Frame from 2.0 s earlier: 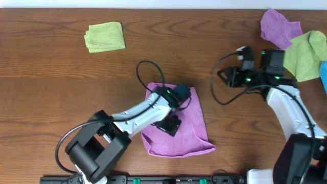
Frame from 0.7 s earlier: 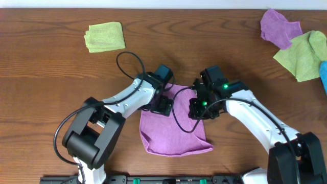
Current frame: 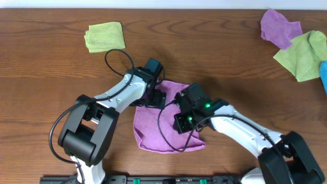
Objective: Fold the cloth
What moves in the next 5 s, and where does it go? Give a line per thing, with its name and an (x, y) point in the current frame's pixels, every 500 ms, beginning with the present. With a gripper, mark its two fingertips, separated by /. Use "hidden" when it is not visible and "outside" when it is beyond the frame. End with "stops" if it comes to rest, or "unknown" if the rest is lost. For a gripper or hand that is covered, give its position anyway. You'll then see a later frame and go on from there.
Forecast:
purple cloth with white tag: (167, 117) (166, 117) (165, 117) (168, 116) (175, 115) stops
robot's left gripper: (140, 104)/(161, 106) (140, 104)/(161, 106) (140, 104)/(161, 106) (140, 104)/(161, 106) (140, 104)/(161, 106) (144, 92)/(166, 94) (138, 120)/(163, 123) (126, 126)/(150, 132) (126, 138)/(150, 141) (131, 136)/(154, 133) (132, 140)/(153, 128)
robot's right gripper: (174, 128)/(174, 128) (175, 117)/(177, 117) (174, 116)/(176, 115) (188, 108)/(189, 108) (212, 100)/(213, 100) (207, 87)/(216, 86) (206, 114)/(217, 114) (208, 122)/(223, 124) (205, 137)/(218, 141) (207, 144)/(219, 151) (208, 140)/(219, 151)

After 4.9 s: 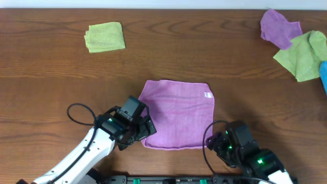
purple cloth with white tag: (177, 115) (177, 115) (177, 115) (177, 115) (177, 115) (177, 114) (177, 110) (176, 105) (176, 102) (176, 100) (176, 99)
robot's left gripper: (132, 140)/(154, 129) (136, 139)/(153, 126) (139, 138)/(154, 126) (138, 143)/(151, 133) (143, 139)/(146, 137) (146, 136)/(146, 136) (148, 128)/(148, 128) (141, 111)/(141, 111) (144, 101)/(145, 101) (146, 89)/(146, 89) (147, 85)/(148, 85)
robot's right gripper: (207, 141)/(219, 151) (204, 133)/(212, 145) (204, 145)/(207, 150) (207, 148)/(208, 149) (207, 148)/(207, 148) (205, 145)/(205, 145) (201, 131)/(201, 131) (207, 119)/(207, 119) (209, 109)/(209, 109) (214, 100)/(214, 100) (211, 94)/(211, 94)

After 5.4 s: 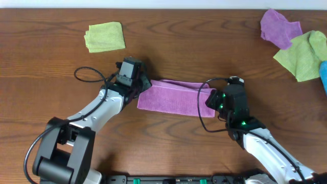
purple cloth with white tag: (176, 98) (176, 96) (177, 95) (177, 95) stops
robot's left gripper: (145, 81)/(146, 80) (146, 77)/(147, 77) (149, 77)/(149, 77) (149, 75)/(150, 75) (149, 71)/(149, 71) (143, 74)/(153, 71) (141, 79)/(157, 74) (143, 89)/(157, 83) (135, 80)/(150, 73) (139, 90)/(155, 82) (144, 94)/(159, 85)
robot's right gripper: (213, 91)/(213, 91) (212, 89)/(212, 89) (212, 90)/(212, 90) (214, 88)/(214, 88) (214, 85)/(214, 85) (206, 84)/(223, 89) (202, 86)/(224, 92) (202, 95)/(224, 100) stops

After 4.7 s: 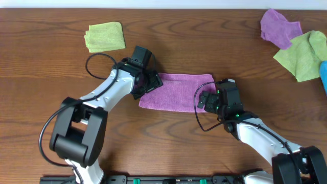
purple cloth with white tag: (178, 93) (178, 93) (178, 92) (177, 92) (175, 92) (173, 90) (170, 89) (168, 88) (166, 88) (163, 87) (160, 86)
robot's left gripper: (144, 92)/(160, 84) (143, 94)/(159, 85) (144, 92)/(159, 83) (144, 92)/(159, 83) (144, 92)/(159, 83) (144, 92)/(159, 83) (141, 91)/(156, 82) (137, 91)/(153, 83) (132, 89)/(148, 80) (114, 82)/(131, 72) (112, 81)/(131, 73)
robot's right gripper: (201, 95)/(222, 101) (201, 95)/(222, 101) (204, 101)/(218, 105) (205, 96)/(212, 98) (204, 97)/(204, 97) (197, 90)/(197, 90) (194, 85)/(194, 85) (190, 86)/(190, 86) (189, 86)/(189, 86) (182, 82)/(182, 82) (175, 77)/(175, 77)

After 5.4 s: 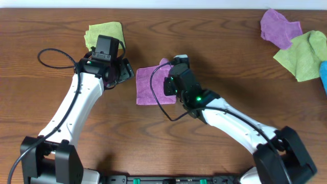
robot's left gripper: (109, 79)/(128, 71) (109, 81)/(128, 73) (108, 81)/(128, 73) (108, 81)/(128, 74) (108, 81)/(128, 74) (108, 81)/(128, 74) (110, 86)/(130, 79) (128, 89)/(147, 83) (139, 96)/(157, 90) (142, 76)/(160, 70) (136, 77)/(154, 72)
robot's right gripper: (169, 76)/(169, 76) (162, 77)/(162, 77) (156, 83)/(156, 83) (154, 84)/(154, 84) (148, 86)/(148, 86) (133, 86)/(155, 84) (137, 88)/(159, 85) (170, 80)/(195, 80) (168, 81)/(193, 79) (167, 82)/(192, 79) (173, 84)/(198, 83)

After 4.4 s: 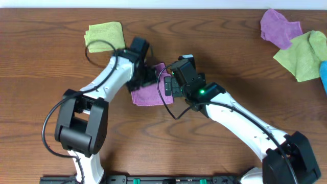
robot's left gripper: (140, 86)/(158, 80) (137, 75)/(155, 70) (132, 84)/(149, 81) (131, 81)/(148, 78) (131, 84)/(148, 82) (136, 89)/(156, 88) (134, 89)/(157, 89) (129, 93)/(153, 91) (129, 106)/(151, 112) (119, 104)/(138, 108) (133, 110)/(156, 100)
robot's right gripper: (168, 81)/(193, 79) (168, 83)/(193, 80) (215, 89)/(243, 93) (242, 121)/(271, 129) (253, 129)/(276, 147) (246, 125)/(274, 135) stops

